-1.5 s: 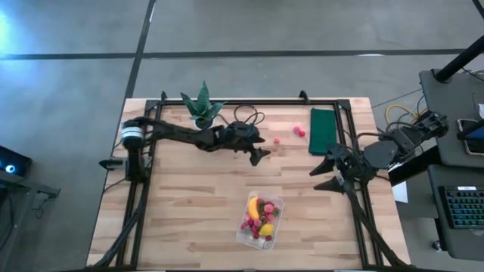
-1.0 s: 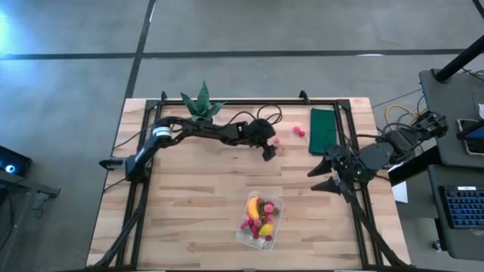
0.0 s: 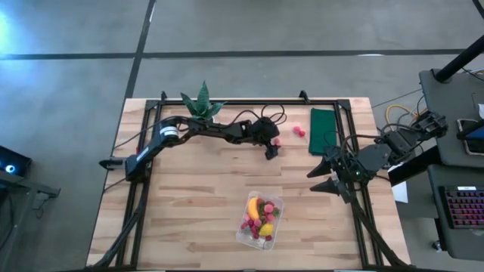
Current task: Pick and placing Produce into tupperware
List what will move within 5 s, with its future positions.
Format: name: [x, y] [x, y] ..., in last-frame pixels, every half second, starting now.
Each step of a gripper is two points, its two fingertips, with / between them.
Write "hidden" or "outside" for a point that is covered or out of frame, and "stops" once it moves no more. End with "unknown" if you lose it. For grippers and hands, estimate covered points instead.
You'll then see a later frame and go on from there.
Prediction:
small pink berry: [276, 141] [277, 141] [278, 141] [279, 141] [280, 142] [270, 177] [256, 218] hidden hidden [246, 221] [246, 221]
robot's left gripper: [276, 135]/[280, 146] [276, 136]/[279, 143] [278, 136]/[281, 143] [277, 137]/[280, 143] [281, 136]/[282, 138] [269, 183]/[269, 186] [260, 213]/[261, 221] [253, 207]/[254, 222] [225, 161]/[229, 176] [214, 146]/[219, 157] [213, 145]/[218, 156]
robot's right gripper: [311, 189]/[308, 177] [311, 189]/[308, 177] [311, 189]/[308, 177] [311, 189]/[308, 177] [311, 189]/[309, 177] [314, 194]/[312, 182] [314, 196]/[311, 185] [302, 196]/[299, 185] [307, 141]/[315, 137] [306, 137]/[312, 131] [299, 137]/[305, 131]

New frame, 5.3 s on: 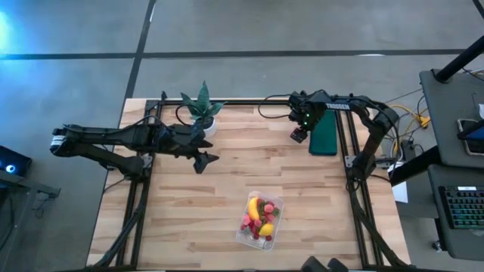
red berry: [302, 134] hidden hidden hidden [277, 210] stops
round pink berry: [296, 130] [296, 130] [296, 130] [296, 130] [296, 130] hidden hidden hidden hidden [287, 160] [280, 205]
robot's right gripper: [301, 139]/[306, 133] [302, 137]/[304, 134] [297, 158]/[299, 155] [281, 205]/[282, 198] [288, 167]/[293, 161] [299, 135]/[306, 130] [292, 134]/[301, 128] [294, 133]/[301, 128] [295, 134]/[298, 131] [285, 162]/[286, 158] [281, 207]/[281, 202]

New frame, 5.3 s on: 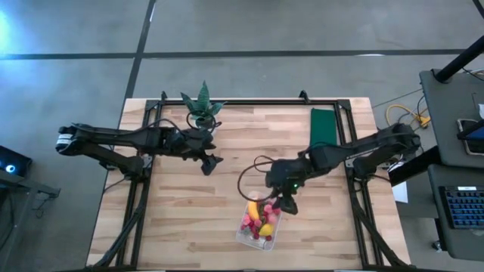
robot's left gripper: [216, 147]/[223, 158] [215, 146]/[220, 157] [205, 142]/[205, 157] [184, 134]/[185, 147] [180, 133]/[183, 144] [184, 138]/[189, 145] [185, 139]/[191, 147] [186, 141]/[192, 148] stops
robot's right gripper: [273, 208]/[272, 199] [292, 166]/[294, 154] [320, 160]/[317, 148] [333, 151]/[329, 141] [321, 148]/[321, 139] [311, 154]/[310, 145] [306, 155]/[307, 147] stops

